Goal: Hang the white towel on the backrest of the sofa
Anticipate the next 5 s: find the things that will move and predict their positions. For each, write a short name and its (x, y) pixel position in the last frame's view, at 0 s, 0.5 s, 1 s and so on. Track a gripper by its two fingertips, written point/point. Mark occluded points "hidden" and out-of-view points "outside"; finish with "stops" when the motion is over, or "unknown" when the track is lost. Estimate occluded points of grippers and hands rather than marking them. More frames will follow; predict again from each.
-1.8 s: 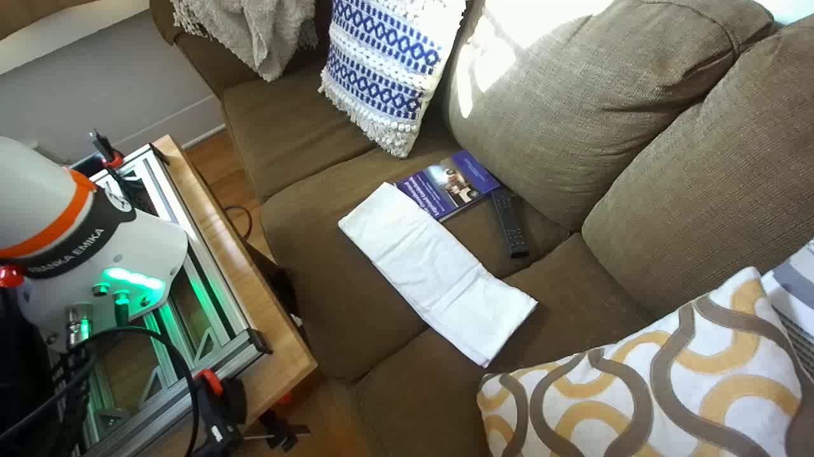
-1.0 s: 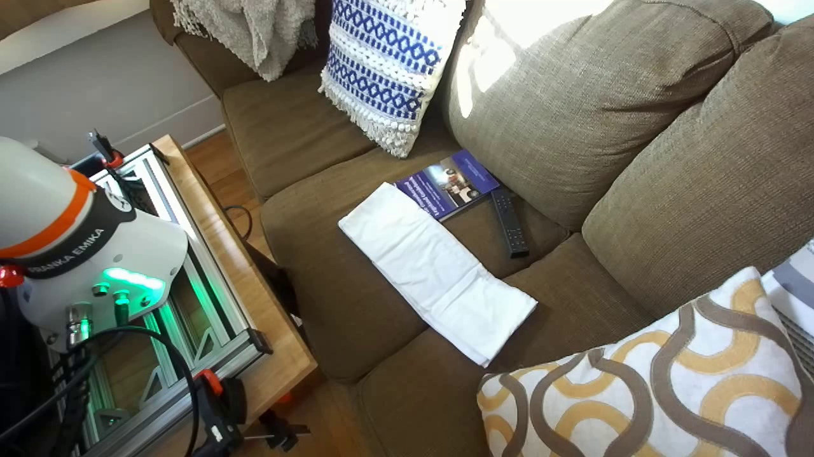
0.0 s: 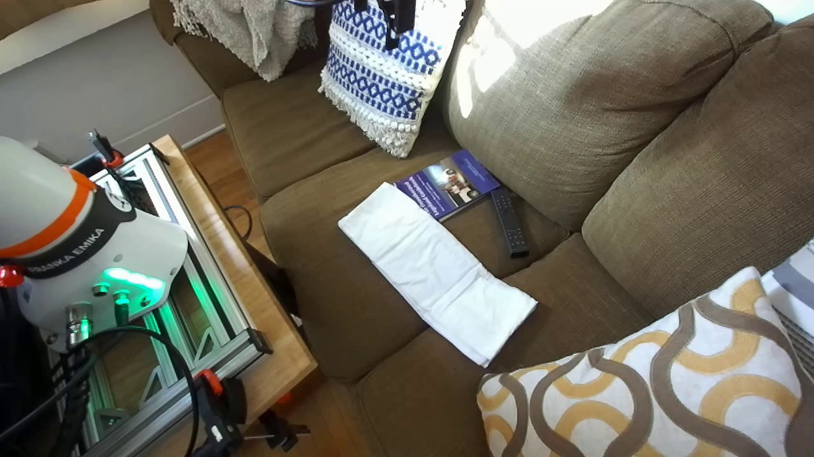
gripper: (392, 48)/(362, 14) (382, 89)/(359, 58) (379, 91)/(357, 59) (368, 126)/(351, 100) (385, 145)/(369, 123) (394, 151)/(378, 130) (390, 163)/(375, 142) (389, 180)/(376, 162) (391, 188)/(378, 172) (397, 190)/(384, 175) (393, 194)/(385, 185)

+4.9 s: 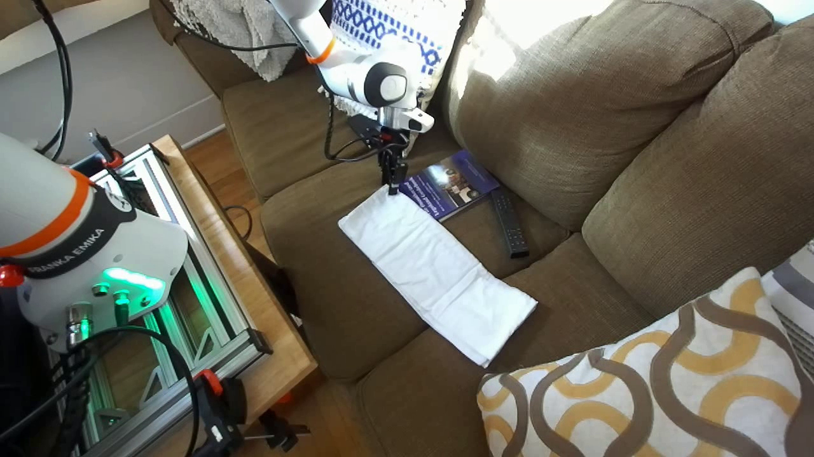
white towel: (435, 274) (434, 271) (433, 268) (432, 264) (423, 254) (422, 250) (429, 241) (439, 230) (442, 222) (441, 220) (456, 201)
gripper: (393, 193)/(386, 184) (388, 199)/(381, 191) (390, 197)/(389, 196) (387, 177)/(386, 177) (372, 167)/(371, 166) (370, 165)/(369, 165) (384, 162)/(384, 161) (401, 141)/(402, 140) (407, 133)/(408, 132) (406, 133)/(407, 132) (432, 116)/(433, 115)

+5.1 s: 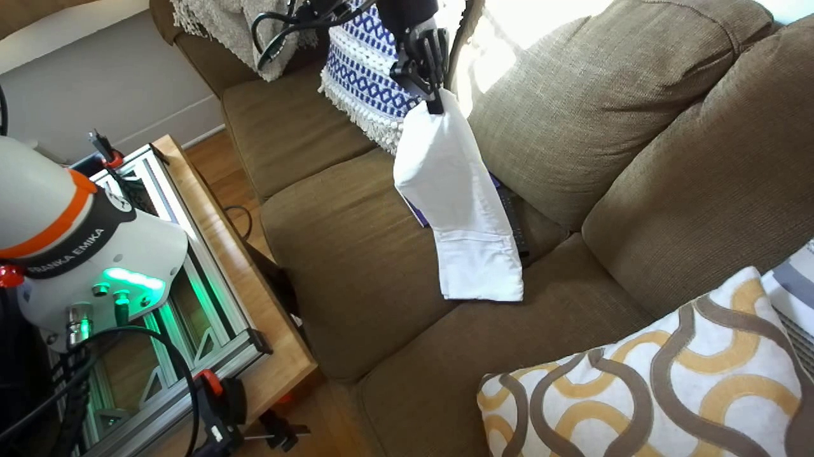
white towel: (458, 198) (488, 157) (515, 119) (526, 107) (538, 95) (568, 81) (605, 68) (642, 54) (653, 53) (660, 51) (663, 49)
gripper: (438, 112)/(439, 110) (478, 71)/(479, 69) (518, 3)/(520, 0) outside outside outside outside outside outside outside outside

